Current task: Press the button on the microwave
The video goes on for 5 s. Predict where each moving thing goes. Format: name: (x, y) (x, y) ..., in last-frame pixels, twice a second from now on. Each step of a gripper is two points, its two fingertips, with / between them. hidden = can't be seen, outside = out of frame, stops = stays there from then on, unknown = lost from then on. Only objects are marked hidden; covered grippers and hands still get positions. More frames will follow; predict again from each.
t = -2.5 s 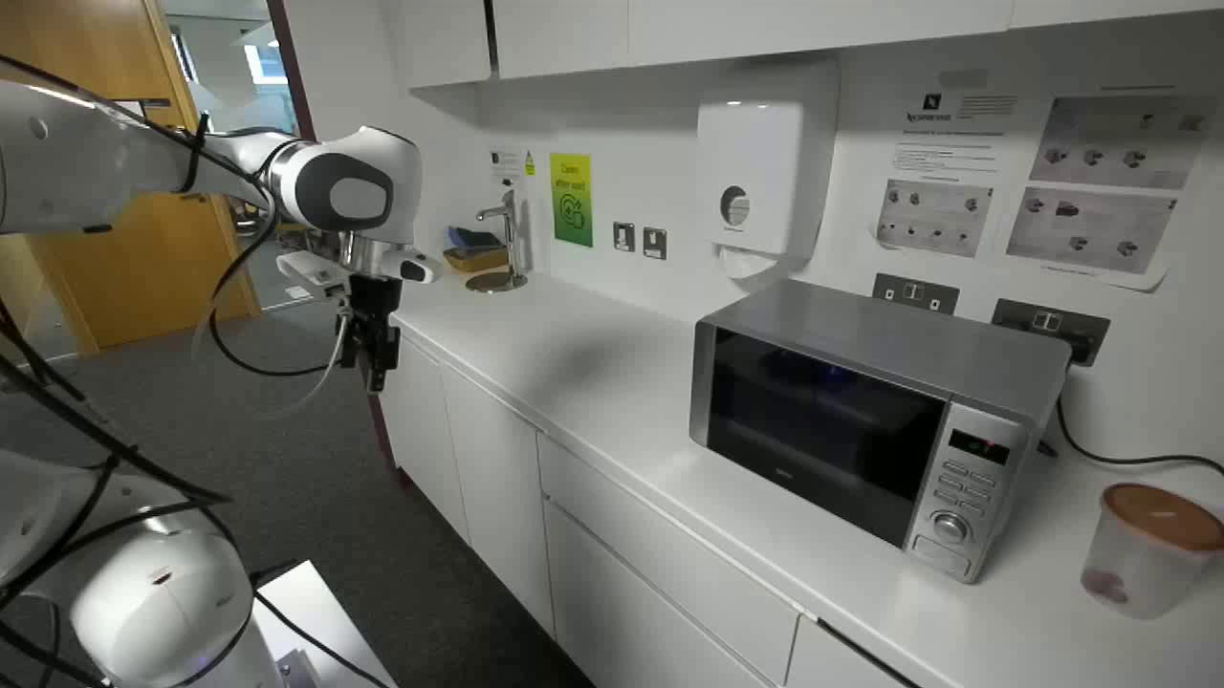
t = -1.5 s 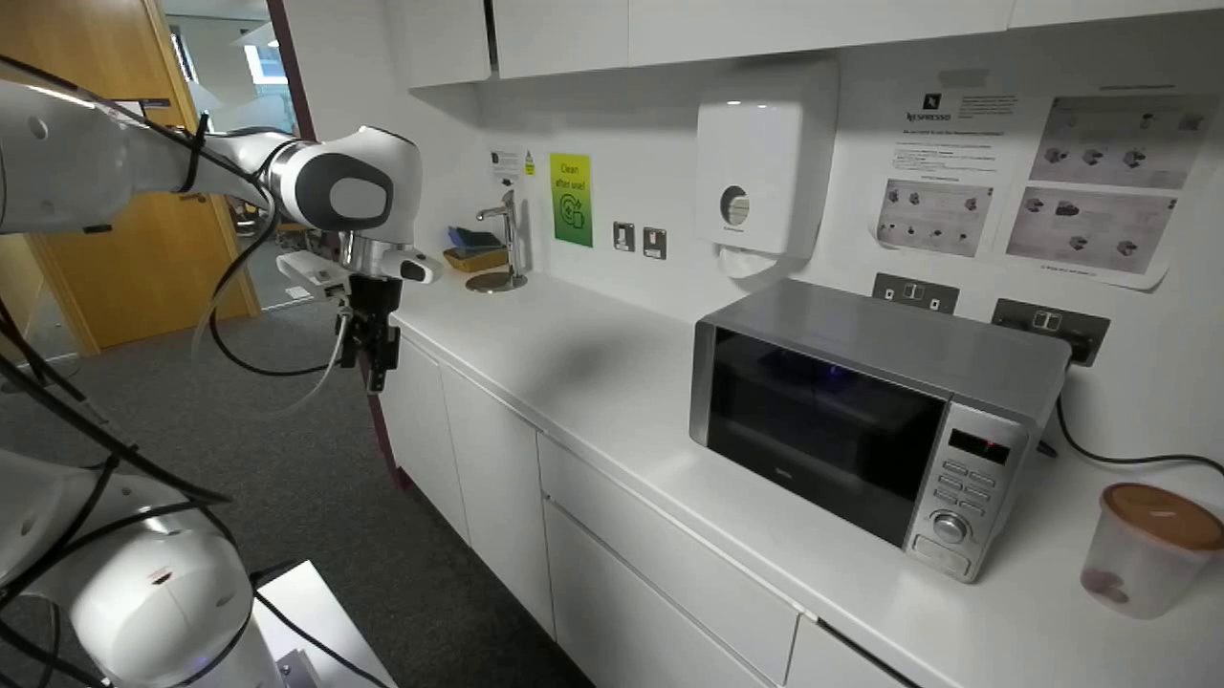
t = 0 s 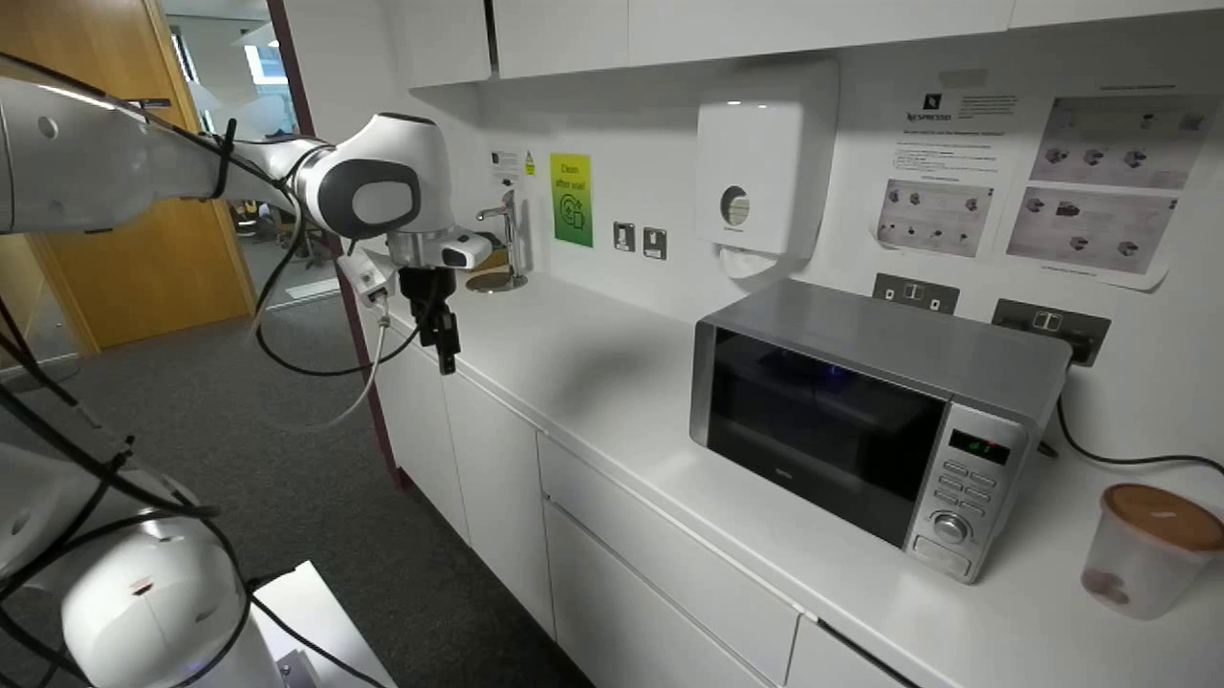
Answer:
gripper: (453, 372)/(433, 346) (523, 373)/(515, 335) (528, 375)/(530, 334) (529, 376)/(531, 335) (604, 381)/(610, 325) (714, 406)/(733, 339) (744, 434)/(763, 368) (743, 432)/(763, 366) (782, 435)/(817, 371) (885, 455)/(913, 383) (936, 528)/(939, 450)

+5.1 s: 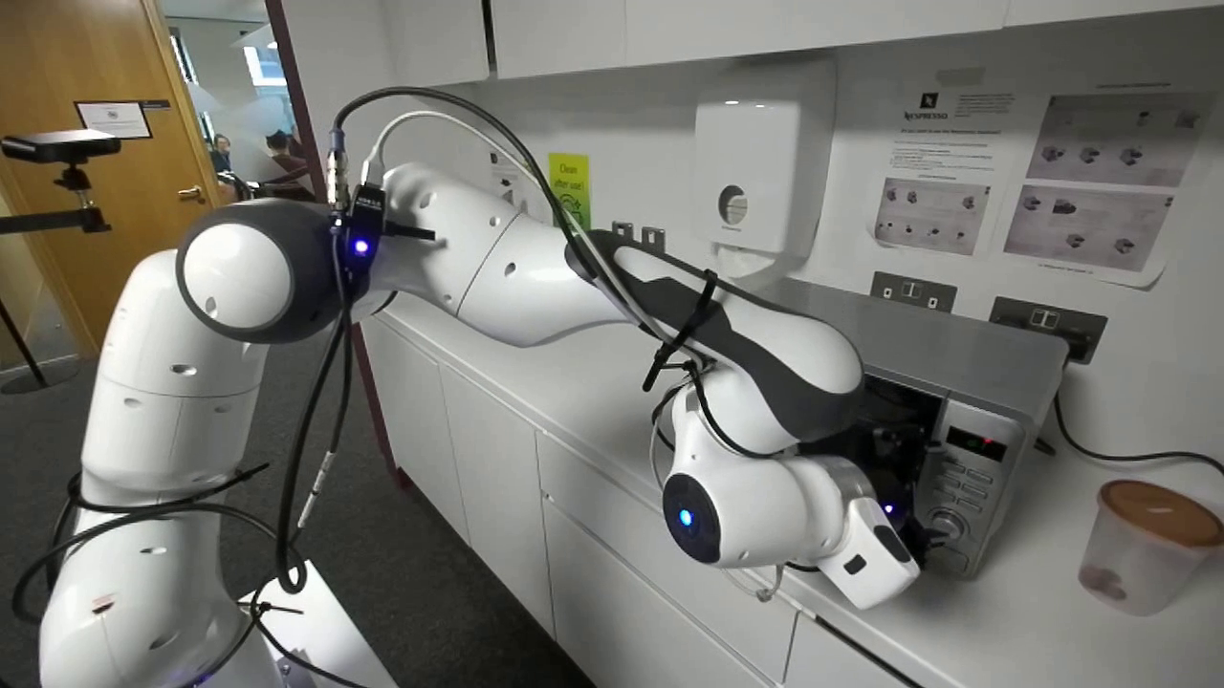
gripper: (939, 534)/(936, 455) (932, 542)/(926, 464) (931, 541)/(925, 464) (944, 542)/(946, 467) (966, 523)/(969, 488) (941, 499)/(941, 499) (942, 495)/(942, 495) stops

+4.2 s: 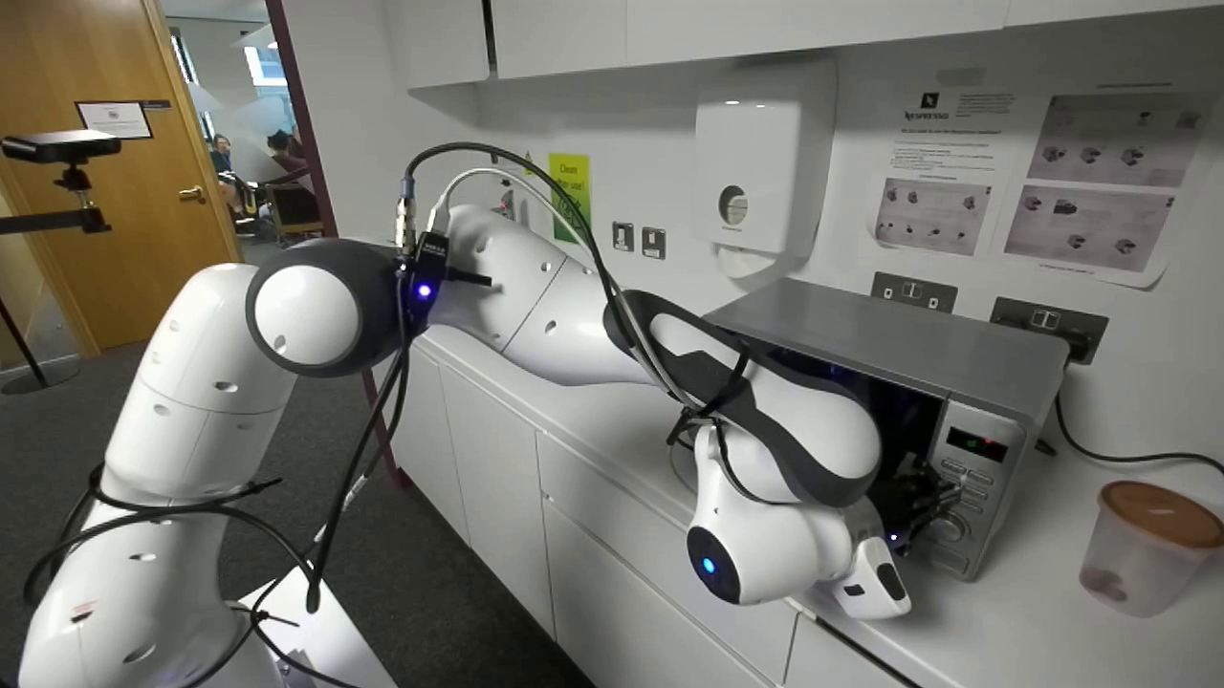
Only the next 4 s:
gripper: (947, 491)/(947, 491) (946, 486)/(946, 486) (949, 492)/(949, 492) (950, 494)/(950, 494) (949, 493)/(949, 493) (947, 497)/(947, 497) (901, 515)/(901, 515) (820, 616)/(820, 616) (741, 664)/(741, 664)

